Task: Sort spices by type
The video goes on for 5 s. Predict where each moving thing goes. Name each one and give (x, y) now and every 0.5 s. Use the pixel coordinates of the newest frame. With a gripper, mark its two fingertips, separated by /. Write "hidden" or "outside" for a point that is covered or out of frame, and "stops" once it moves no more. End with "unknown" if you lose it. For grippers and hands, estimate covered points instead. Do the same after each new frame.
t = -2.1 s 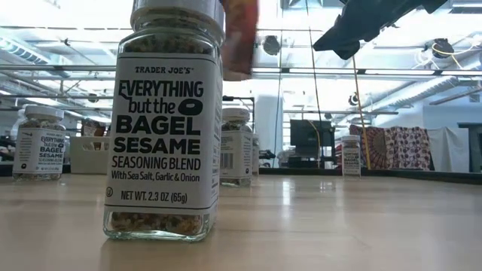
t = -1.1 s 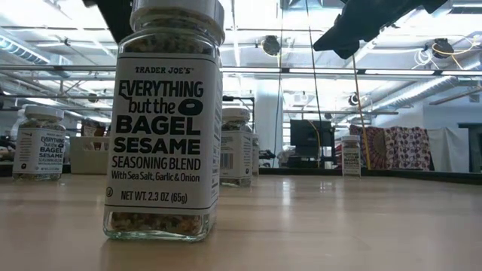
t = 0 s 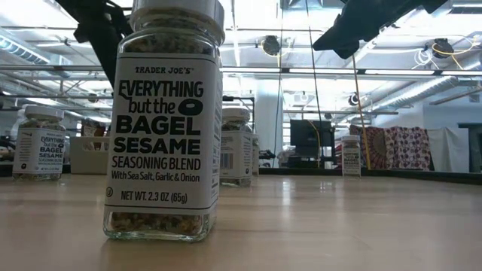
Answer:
red-orange spice bag: hidden hidden hidden hidden hidden (127, 114) (121, 129) (113, 141) (108, 145) stops
robot's left gripper: (151, 133)/(152, 132) (155, 130)/(155, 130) (168, 98)/(168, 98) (150, 85)/(150, 85) (130, 84)/(130, 84) (122, 83)/(122, 83) (119, 102)/(119, 102) (110, 122)/(110, 122) (116, 120)/(112, 123) (131, 105)/(120, 114) (157, 80)/(155, 80)

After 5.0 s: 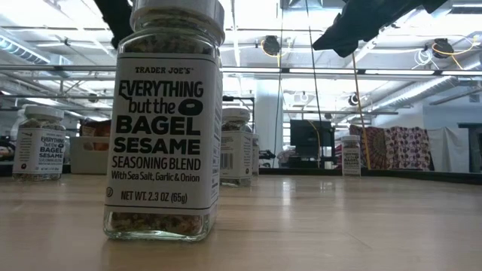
white-lidded bagel seasoning jar: (235, 147) (235, 147) (235, 147) (235, 147) (235, 147) (235, 147) (235, 147) (235, 147) (235, 147) (228, 135) (171, 56)
robot's left gripper: (156, 80)/(154, 82) (168, 63)/(165, 50) (184, 50)/(175, 36) (207, 44)/(204, 29) (243, 56)/(241, 47) (253, 91)/(248, 88) (254, 110)/(251, 103) (247, 133)/(242, 130) (245, 134)/(240, 132) (243, 131)/(237, 130) (219, 54)/(213, 40)
robot's right gripper: (316, 46)/(316, 46) (315, 45)/(315, 45) (316, 46)/(316, 46) (314, 49)/(314, 49) (314, 49)/(314, 49) (315, 50)/(315, 50) (320, 56)/(320, 56) stops

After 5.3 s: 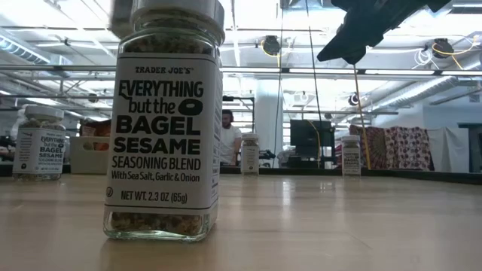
robot's left gripper: outside outside outside outside outside outside outside outside (96, 45)/(83, 18) (236, 58)/(245, 45) (289, 91)/(302, 77)
robot's right gripper: (320, 57)/(320, 57) (319, 56)/(319, 56) (319, 56)/(319, 56) (319, 56)/(319, 56) (319, 56)/(319, 56) (319, 56)/(319, 56) (319, 56)/(319, 56) (319, 56)/(319, 56) (319, 56)/(319, 56) (317, 57)/(317, 57) (315, 73)/(315, 73)

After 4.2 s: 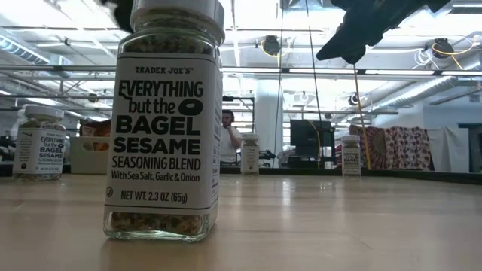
white-lidded bagel seasoning jar: (351, 156) (351, 156) (351, 156) (351, 156) (351, 156) (345, 155) (336, 154) (325, 153) (316, 152) (310, 151) (310, 151)
robot's left gripper: (166, 51)/(166, 35) (267, 71)/(278, 55) (286, 86)/(298, 73) (281, 80)/(294, 69) (292, 97)/(306, 87) (294, 97)/(307, 87) (289, 103)/(304, 96) (290, 113)/(307, 110) (302, 118)/(322, 118) (304, 113)/(326, 114) (304, 111)/(326, 110)
robot's right gripper: (319, 56)/(319, 56) (317, 61)/(317, 61) (324, 83)/(324, 83) (351, 125)/(351, 125) (354, 153)/(354, 153) (350, 155)/(350, 155) (336, 154)/(336, 154) (325, 152)/(325, 152) (317, 150)/(317, 150) (310, 142)/(310, 142) (335, 106)/(335, 106)

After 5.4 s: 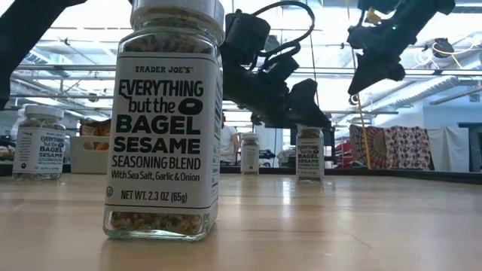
robot's left gripper: (308, 126)/(331, 124) (314, 129)/(333, 126) (319, 126)/(331, 124) (258, 12)/outside outside outside outside outside outside outside outside
robot's right gripper: (349, 93)/(349, 93) (351, 100)/(351, 100) (350, 103)/(350, 103) (350, 103)/(350, 103) (346, 100)/(346, 100) (334, 103)/(334, 103) (328, 110)/(328, 110) stops

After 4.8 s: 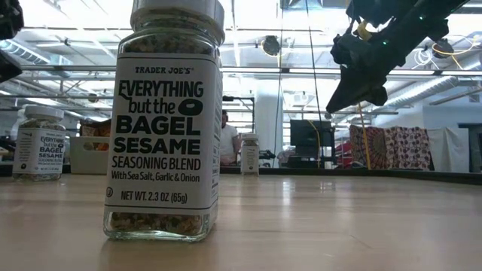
robot's left gripper: outside outside outside outside outside outside outside (48, 62)/(48, 62) (68, 69)/(67, 69) (76, 82)/(75, 78) (65, 95)/(60, 95)

